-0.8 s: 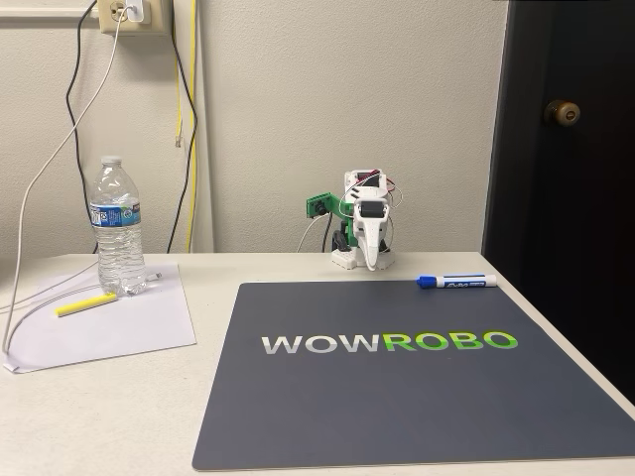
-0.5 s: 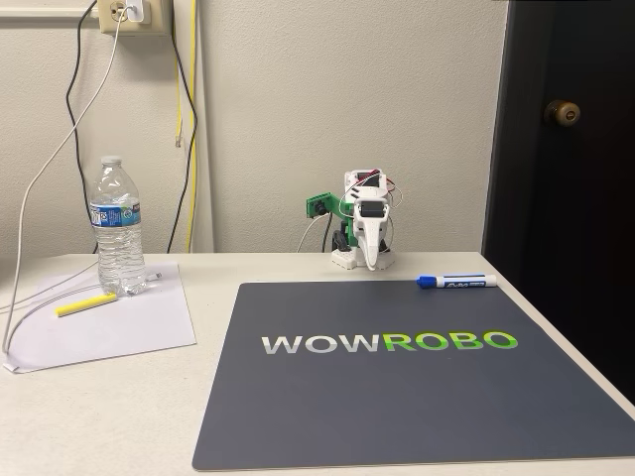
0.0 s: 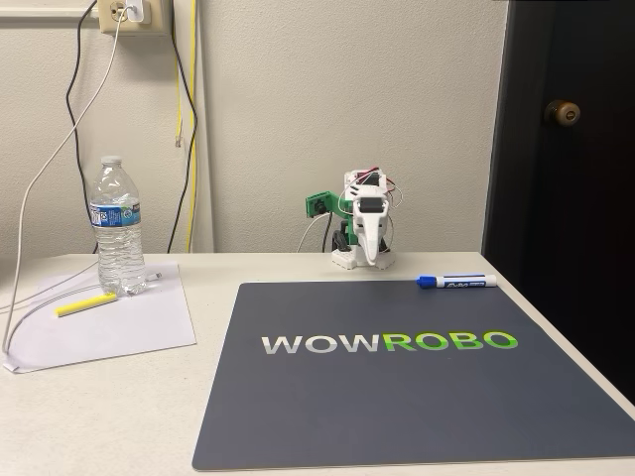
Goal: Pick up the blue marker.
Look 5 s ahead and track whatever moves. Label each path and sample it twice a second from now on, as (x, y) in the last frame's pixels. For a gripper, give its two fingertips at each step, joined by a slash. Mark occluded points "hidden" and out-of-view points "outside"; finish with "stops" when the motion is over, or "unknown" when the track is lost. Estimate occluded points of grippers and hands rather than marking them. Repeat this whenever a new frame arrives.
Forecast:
white robot gripper: (372, 265)/(372, 262) (374, 253)/(374, 250) (377, 241)/(377, 238) (378, 234)/(379, 232) (378, 235)/(380, 234) (382, 236)/(385, 235) (404, 233)/(407, 232) (426, 232)/(430, 230) (436, 235)/(440, 234) (440, 241)/(443, 241) (438, 258)/(447, 263)

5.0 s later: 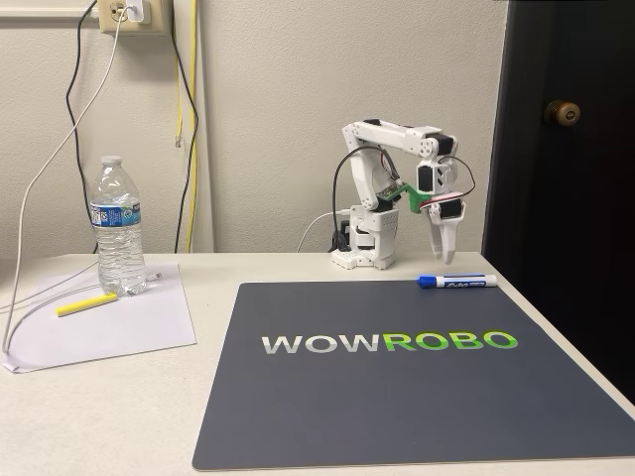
blue marker: (456, 282) (456, 282) (456, 282) (456, 282) (456, 278) (455, 261) (454, 245) (451, 226) (438, 201) (426, 177) (416, 157)
white robot gripper: (438, 258)/(447, 263) (439, 270)/(450, 280) (442, 276)/(453, 286) (445, 282)/(454, 291) (445, 280)/(451, 286) (444, 264)/(451, 268) (443, 249)/(451, 250) (440, 232)/(448, 229) (427, 206)/(432, 201) (413, 181)/(416, 172) (403, 161)/(404, 150)

